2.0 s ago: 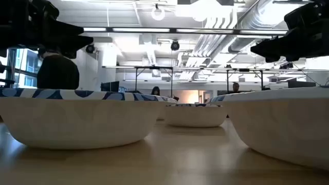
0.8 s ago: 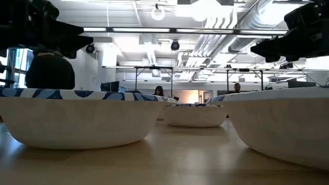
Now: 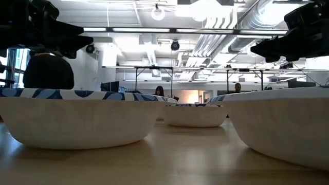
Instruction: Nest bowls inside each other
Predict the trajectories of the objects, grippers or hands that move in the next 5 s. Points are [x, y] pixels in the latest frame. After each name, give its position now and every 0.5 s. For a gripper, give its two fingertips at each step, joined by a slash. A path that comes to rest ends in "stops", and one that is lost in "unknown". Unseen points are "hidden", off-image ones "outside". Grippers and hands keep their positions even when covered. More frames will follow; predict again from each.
robot's left gripper: [93, 40]/[84, 31] [93, 40]/[84, 31] [93, 40]/[84, 31] [94, 42]/[88, 33] [94, 43]/[89, 30] [95, 42]/[90, 32] [95, 43]/[91, 34] [95, 39]/[92, 29] [96, 45]/[91, 33] [96, 54]/[94, 39] [96, 53]/[93, 36]
robot's right gripper: [255, 48]/[250, 50] [255, 48]/[250, 50] [255, 48]/[250, 50] [255, 48]/[250, 50] [256, 49]/[251, 51] [254, 48]/[250, 50] [253, 46]/[249, 51] [252, 39]/[249, 47] [251, 32]/[247, 37] [249, 7]/[245, 14] [237, 31]/[241, 36]

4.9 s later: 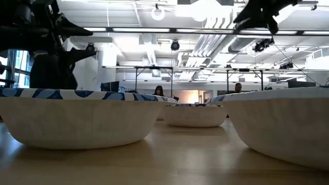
robot's left gripper: [96, 52]/[93, 35] [97, 56]/[95, 40] [96, 59]/[95, 44] [96, 60]/[96, 45] [95, 65]/[95, 51] [95, 65]/[95, 50] [95, 64]/[94, 49] [95, 64]/[95, 48] stops
robot's right gripper: [234, 25]/[237, 30] [256, 56]/[262, 59] [265, 67]/[272, 68] [260, 71]/[265, 72] [253, 77]/[255, 76] [255, 89]/[257, 86] [237, 72]/[241, 73] [244, 55]/[250, 59] [248, 51]/[251, 56] [242, 40]/[244, 46] [236, 6]/[233, 13]

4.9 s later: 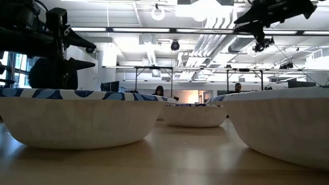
robot's left gripper: [95, 64]/[96, 48] [96, 59]/[97, 43] stops
robot's right gripper: [233, 22]/[233, 28] [229, 1]/[228, 7] outside outside [227, 40]/[229, 46] [250, 64]/[255, 69] [265, 74]/[272, 78] [288, 81]/[297, 83] [294, 84]/[304, 86] [298, 96]/[309, 97] [297, 101]/[308, 102]

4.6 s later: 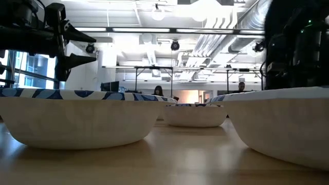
blue-patterned white paper bowl: hidden hidden hidden hidden [245, 113] [239, 113] [236, 113] stops
robot's right gripper: [298, 97]/[308, 98] [298, 102]/[309, 103] [301, 108]/[313, 108] [282, 107]/[292, 109] [270, 106]/[279, 108] [261, 104]/[269, 107] [260, 103]/[270, 106] [261, 95]/[273, 99] [266, 102]/[281, 106] [260, 105]/[274, 111] [263, 106]/[270, 109]

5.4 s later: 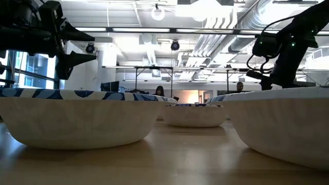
blue-patterned white paper bowl: [235, 113] [234, 112] [232, 112] [229, 112] [223, 109] [220, 98] [216, 87] [211, 76] [203, 67] [201, 70] [199, 85]
robot's right gripper: [264, 107]/[269, 108] [265, 107]/[268, 108] [261, 105]/[263, 106] [256, 103]/[256, 103] [249, 99]/[250, 99] [245, 91]/[245, 91] [243, 78]/[243, 78] [235, 64]/[235, 64] [232, 56]/[232, 56] [233, 59]/[234, 59] [230, 70]/[230, 71]

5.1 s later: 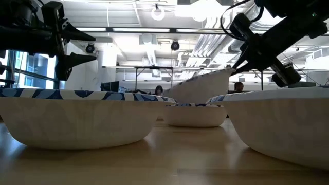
blue-patterned white paper bowl: [198, 88] [197, 95] [193, 112] stops
robot's left gripper: [97, 58]/[96, 41] [97, 58]/[96, 41] [97, 58]/[96, 41] [97, 58]/[96, 41] [97, 52]/[95, 35] [90, 52]/[91, 42] [68, 74]/[79, 66] [71, 79]/[82, 73] [77, 87]/[87, 81] [66, 90]/[77, 86] [60, 97]/[73, 93]
robot's right gripper: [229, 73]/[229, 73] [225, 82]/[227, 83] [224, 80]/[235, 92] [215, 67]/[224, 80] [200, 12]/[200, 28] [199, 7]/[198, 21] [199, 11]/[198, 25] stops

